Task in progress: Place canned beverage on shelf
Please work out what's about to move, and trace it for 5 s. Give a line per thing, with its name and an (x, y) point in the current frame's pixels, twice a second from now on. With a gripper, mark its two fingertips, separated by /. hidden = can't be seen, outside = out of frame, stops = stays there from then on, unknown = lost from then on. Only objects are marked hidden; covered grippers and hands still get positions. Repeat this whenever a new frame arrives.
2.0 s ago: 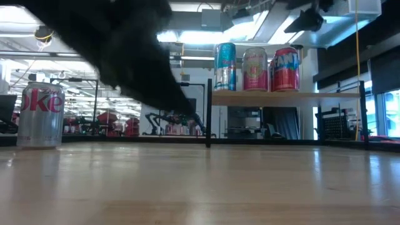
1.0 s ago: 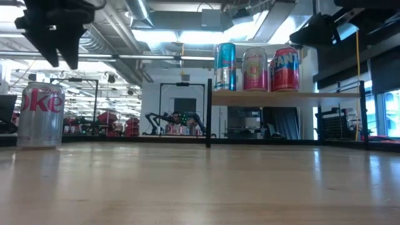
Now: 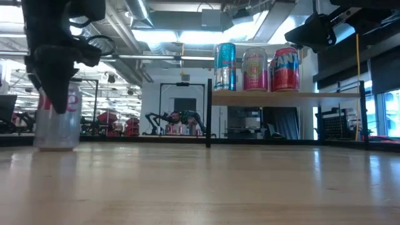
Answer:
silver Diet Coke can: (59, 115) (132, 94) (191, 97) (222, 109) (223, 109) (222, 109) (222, 109) (227, 109) (231, 109) stops
robot's left gripper: (55, 112)/(61, 112) (127, 86)/(133, 77) (193, 95)/(209, 86) (210, 107)/(233, 95) (206, 90)/(228, 70) (153, 73)/(155, 81) (154, 110)/(175, 122) (183, 98)/(203, 109) (182, 100)/(198, 112) (178, 98)/(191, 112) (178, 107)/(193, 125)
robot's right gripper: (326, 11)/(286, 45) (323, 15)/(281, 51) (340, 57)/(293, 85) (353, 50)/(300, 81) (354, 49)/(300, 81) (341, 61)/(295, 91) (260, 115)/(252, 118) (248, 122)/(245, 119) (258, 118)/(256, 114) (264, 33)/(246, 62) (233, 66)/(223, 86)

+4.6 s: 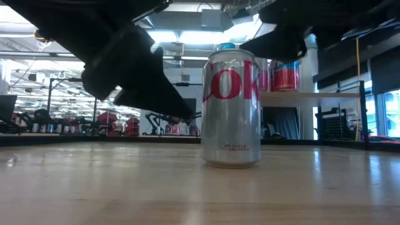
silver Diet Coke can: (231, 109) (231, 108) (231, 108) (250, 76) (296, 44) (320, 35) (327, 41) (328, 48) (318, 58) (315, 66) (310, 70)
robot's left gripper: (177, 99)/(191, 114) (178, 109)/(192, 127) (178, 109)/(193, 127) (174, 109)/(187, 127) (173, 107)/(186, 126) (175, 106)/(189, 124) (180, 107)/(195, 125) stops
robot's right gripper: (255, 30)/(239, 58) (230, 71)/(221, 88) (212, 92)/(209, 101) (233, 63)/(231, 69) (289, 27)/(286, 35) (321, 24)/(321, 31) (325, 29)/(328, 33) (317, 42)/(325, 44) (308, 51)/(314, 53) (302, 63)/(310, 66) (296, 73)/(305, 76)

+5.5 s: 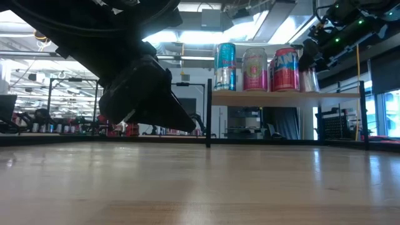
silver Diet Coke can: (306, 72) (308, 75) (308, 75) (308, 75) (308, 75) (310, 74) (318, 70) (327, 56) (339, 39) (339, 28) (326, 33)
robot's left gripper: (182, 107)/(194, 127) (182, 108)/(195, 129) (183, 108)/(196, 128) (183, 109)/(197, 129) (183, 109)/(197, 129) (183, 109)/(197, 129) (183, 109)/(197, 129) (183, 109)/(197, 129) (183, 109)/(197, 129) (185, 110)/(199, 129) (190, 107)/(204, 127)
robot's right gripper: (292, 74)/(301, 78) (299, 50)/(307, 55) (302, 60)/(312, 65) (296, 66)/(305, 72) (298, 66)/(304, 70) (304, 57)/(309, 62) (313, 52)/(318, 57) (323, 35)/(324, 44) (338, 13)/(334, 27) (345, 5)/(338, 22) (319, 15)/(316, 27)

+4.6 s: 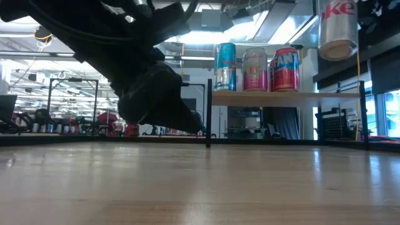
silver Diet Coke can: (338, 27) (324, 34) (309, 41) (294, 48) (283, 73) (271, 99) (264, 109) (260, 110) (259, 111) (263, 110) (265, 110)
robot's left gripper: (185, 110)/(200, 129) (190, 107)/(204, 126) (190, 107)/(205, 126) (189, 106)/(203, 126) (188, 106)/(202, 125) (188, 106)/(202, 125) (189, 108)/(202, 127) (184, 104)/(195, 124) (198, 115)/(216, 129) (217, 109)/(235, 121) (218, 107)/(235, 119)
robot's right gripper: (341, 4)/(334, 20) (316, 17)/(313, 30) (308, 8)/(302, 22) (292, 16)/(283, 30) (280, 36)/(264, 49) (262, 65)/(247, 76) (258, 67)/(244, 80) (296, 52)/(272, 78) (303, 115)/(290, 116) (284, 120)/(280, 116) (318, 130)/(296, 128)

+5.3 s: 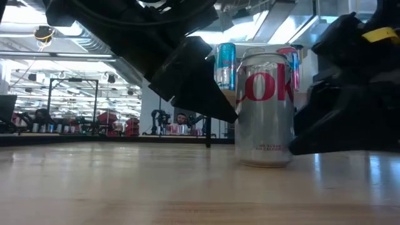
silver Diet Coke can: (265, 110) (268, 106) (271, 97) (274, 88) (294, 68) (318, 45) (326, 46) (319, 59) (311, 70) (309, 72) (308, 74)
robot's left gripper: (218, 107)/(236, 119) (219, 107)/(236, 119) (219, 107)/(236, 118) (217, 108)/(233, 120) (207, 114)/(220, 128) stops
robot's right gripper: (285, 158)/(277, 143) (252, 137)/(246, 128) (248, 127)/(243, 123) (246, 118)/(242, 115) (279, 43)/(279, 48) (310, 36)/(315, 42) (311, 54)/(319, 56) (304, 66)/(313, 68) (297, 81)/(307, 83) (291, 83)/(303, 86) (293, 62)/(305, 66)

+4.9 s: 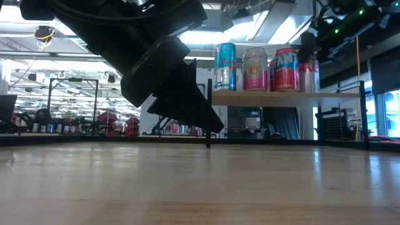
robot's left gripper: (207, 113)/(221, 128) (207, 113)/(221, 127) (214, 110)/(229, 121) (213, 110)/(228, 121) (221, 107)/(235, 111) (256, 93)/(277, 77) (257, 94)/(278, 85) (257, 94)/(278, 85) (256, 95)/(276, 88) stops
robot's right gripper: (292, 66)/(304, 70) (299, 40)/(306, 49) (313, 24)/(311, 42) (356, 13)/(337, 42) outside outside outside outside outside stops

